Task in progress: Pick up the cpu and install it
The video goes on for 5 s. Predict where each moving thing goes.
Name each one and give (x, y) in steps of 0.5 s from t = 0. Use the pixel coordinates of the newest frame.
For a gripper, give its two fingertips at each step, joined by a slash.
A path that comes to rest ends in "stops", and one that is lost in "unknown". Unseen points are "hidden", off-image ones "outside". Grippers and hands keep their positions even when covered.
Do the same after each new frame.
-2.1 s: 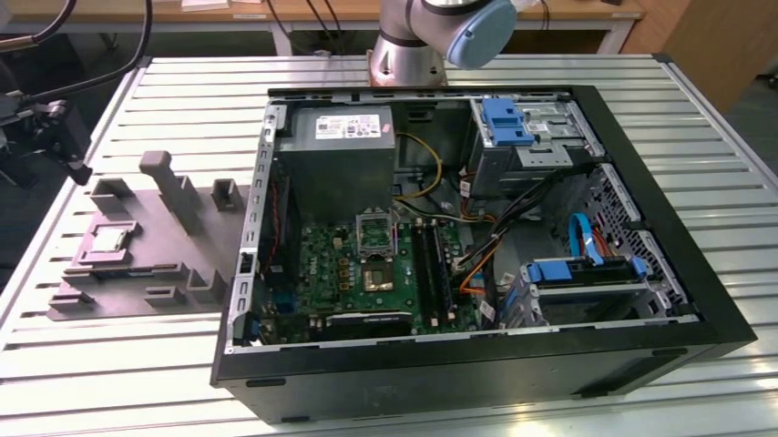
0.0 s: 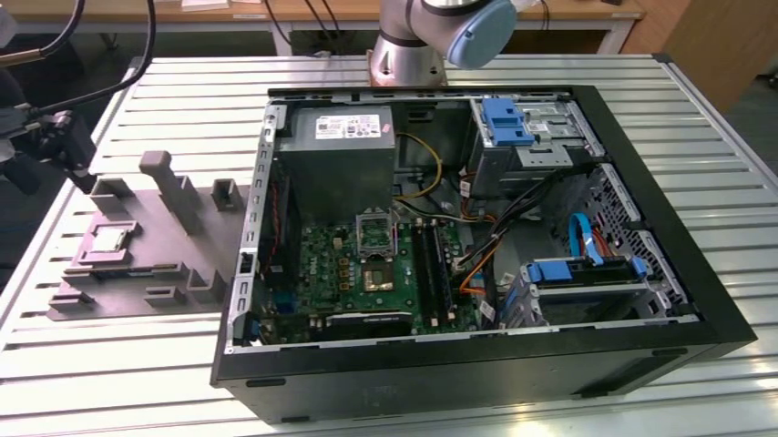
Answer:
gripper: (92, 196)/(42, 199) (95, 201)/(46, 204) (95, 202)/(47, 205) (96, 203)/(48, 206) (98, 206)/(50, 208) (101, 209)/(53, 212) (102, 210)/(54, 213) stops

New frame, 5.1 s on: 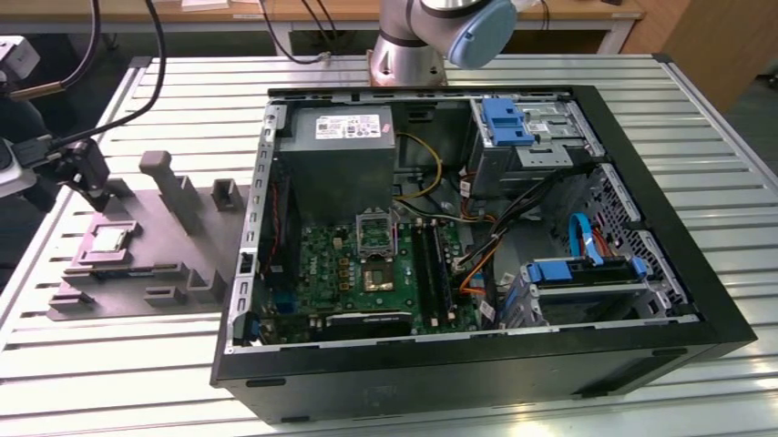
gripper: (105, 214)/(58, 217) (108, 218)/(62, 220) (110, 222)/(63, 224) (113, 226)/(67, 229) (117, 231)/(72, 233) (120, 234)/(75, 236) (121, 235)/(77, 237) stops

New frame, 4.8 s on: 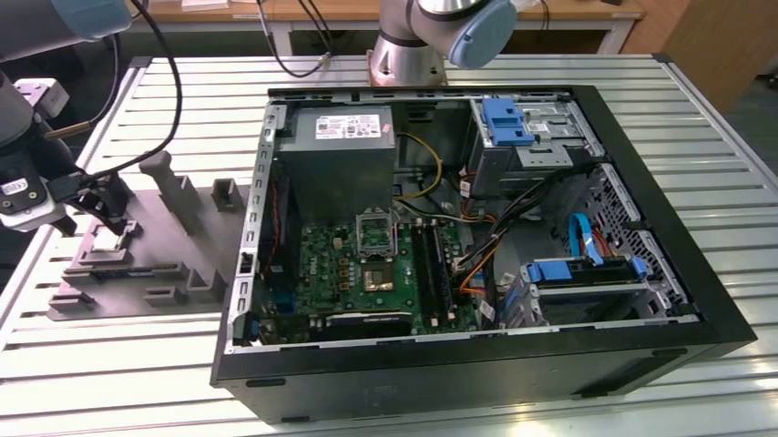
gripper: (124, 238)/(80, 240) (126, 241)/(83, 243) (129, 244)/(86, 246) (129, 245)/(87, 247) stops

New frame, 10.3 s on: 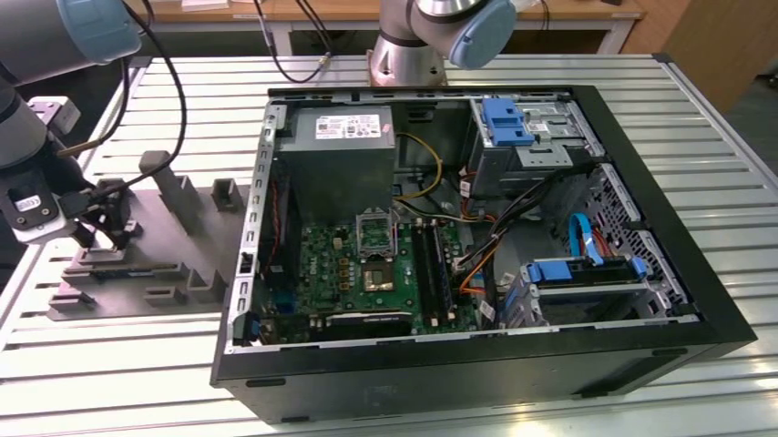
silver square CPU: (105, 239) (105, 239) (103, 238) (101, 236) (98, 232) (97, 231) stops

